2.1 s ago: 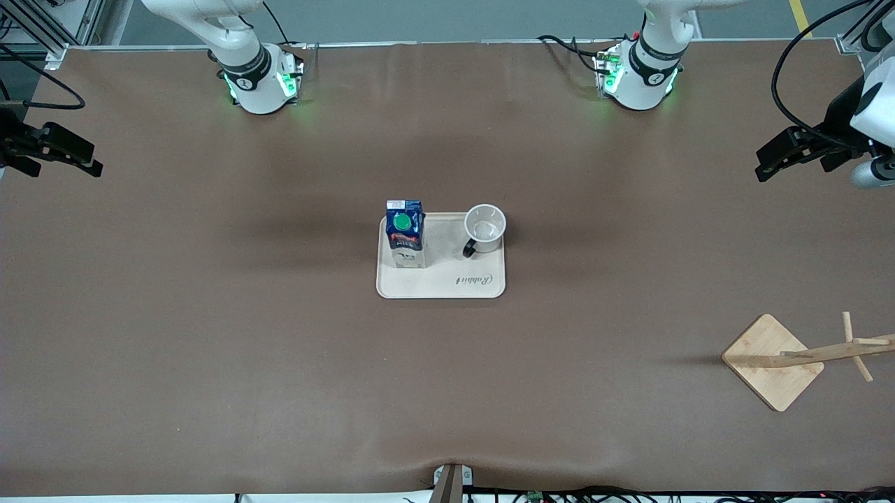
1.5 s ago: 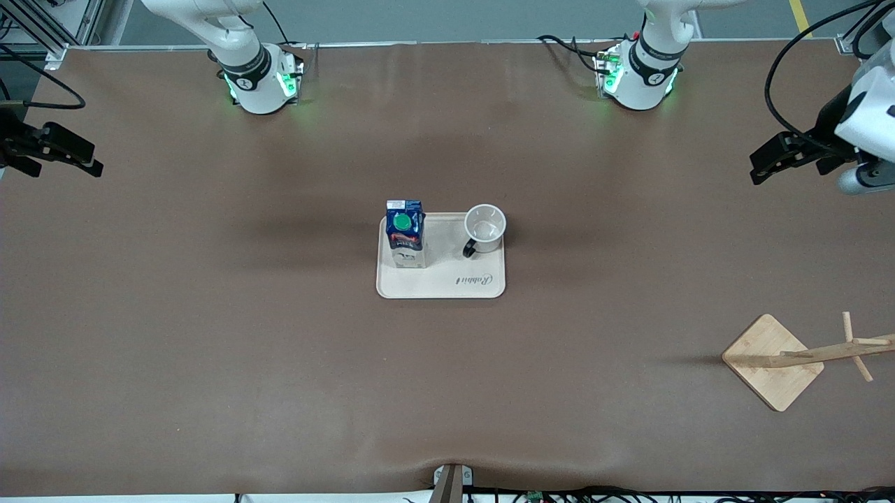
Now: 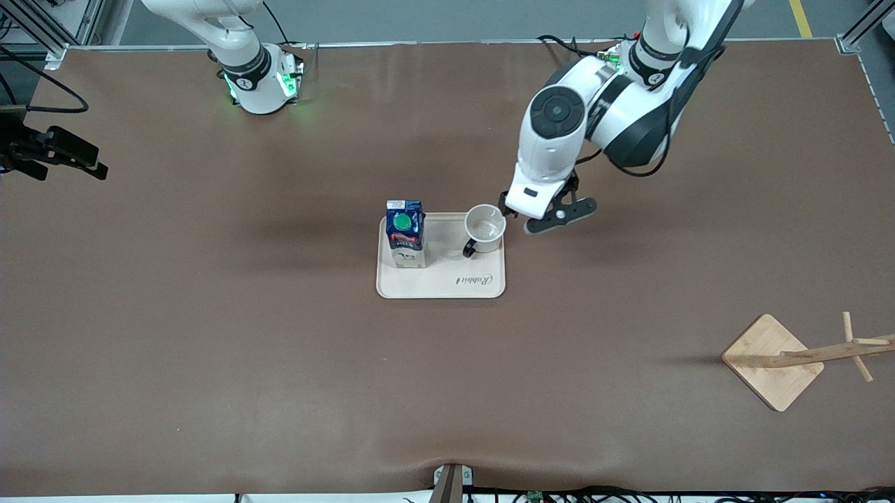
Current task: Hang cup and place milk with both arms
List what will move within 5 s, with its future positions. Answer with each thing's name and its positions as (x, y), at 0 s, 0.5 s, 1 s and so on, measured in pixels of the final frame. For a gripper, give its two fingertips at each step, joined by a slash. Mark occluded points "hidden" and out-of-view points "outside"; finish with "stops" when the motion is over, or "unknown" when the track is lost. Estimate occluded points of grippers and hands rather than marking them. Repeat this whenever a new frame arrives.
white smiley mug with black handle: (484, 229) (484, 229) (484, 229) (484, 229) (485, 234) (488, 243) (506, 257) (572, 286) (673, 303) (747, 295) (802, 289)
robot's left gripper: (516, 213)/(555, 198) (506, 227)/(537, 219) (499, 221)/(530, 220) (488, 223)/(513, 227) (492, 234)/(504, 238) (499, 244)/(502, 245) (518, 254)/(521, 255) (597, 283)/(600, 283) (705, 295)/(709, 294) (768, 281)/(771, 280) (842, 273)/(846, 272)
robot's right gripper: (48, 175)/(104, 174) (49, 175)/(105, 174) (54, 180)/(108, 179) (55, 182)/(110, 181) (58, 184)/(112, 183) (68, 192)/(121, 192) (82, 203)/(132, 203) (82, 205)/(133, 205) (86, 210)/(136, 210) (92, 228)/(142, 228) (132, 226)/(177, 222)

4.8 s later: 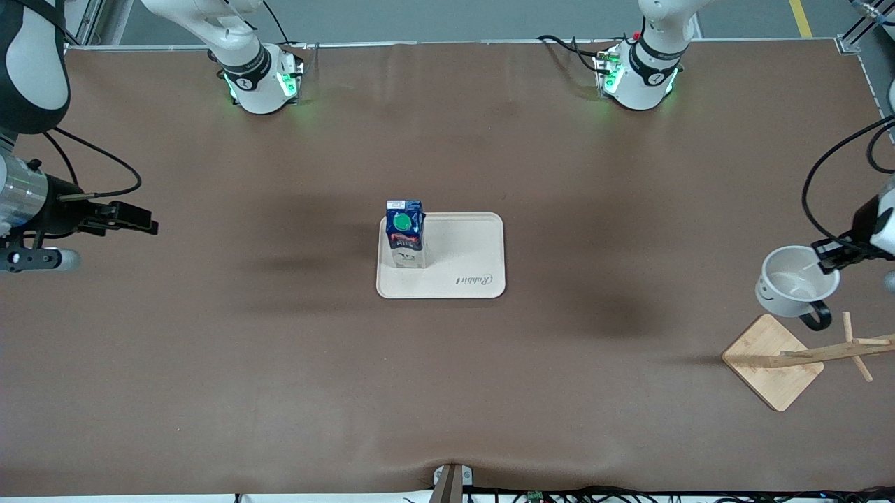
white smiley mug with black handle: (796, 284) (815, 299) (828, 306) (836, 311) (838, 322) (840, 340) (842, 358) (837, 343) stops
blue and white milk carton: (406, 233) (406, 233) (406, 233) (406, 233) (406, 233) (406, 233) (406, 233) (403, 237) (351, 239) (242, 245) (182, 245)
robot's left gripper: (823, 269)/(827, 268) (846, 284)/(850, 284) (862, 293)/(866, 293) (868, 298)/(872, 298) (865, 301)/(869, 301) (858, 305)/outside (840, 295)/(890, 292) (801, 259)/(855, 251) (777, 227)/(834, 218) (785, 218)/(846, 209) (760, 201)/(823, 193)
robot's right gripper: (107, 230)/(155, 229) (173, 221)/(219, 215) (264, 228)/(309, 217) (358, 226)/(400, 218) (370, 224)/(412, 220) (379, 221)/(420, 218) (388, 220)/(427, 216) (388, 224)/(418, 222) (331, 224)/(360, 225) (189, 237)/(218, 233) (141, 238)/(167, 234)

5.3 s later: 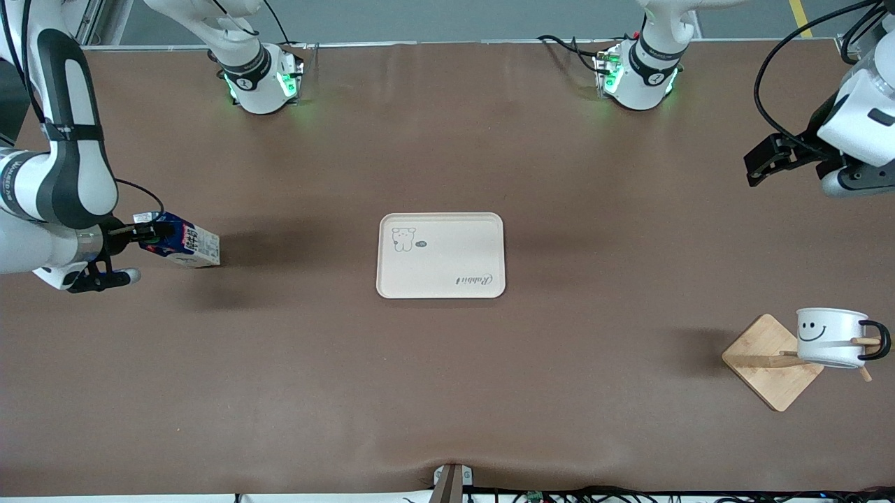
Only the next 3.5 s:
robot's left gripper: (752, 182)/(815, 175) (748, 164)/(811, 157) (755, 165)/(816, 157) (759, 168)/(821, 159) (764, 169)/(825, 160) stops
robot's right gripper: (146, 233)/(170, 229) (147, 230)/(171, 227) (150, 227)/(177, 225) (142, 228)/(178, 224) (137, 231)/(174, 226) (19, 260)/(76, 247) (17, 249)/(78, 231) (20, 212)/(80, 192)

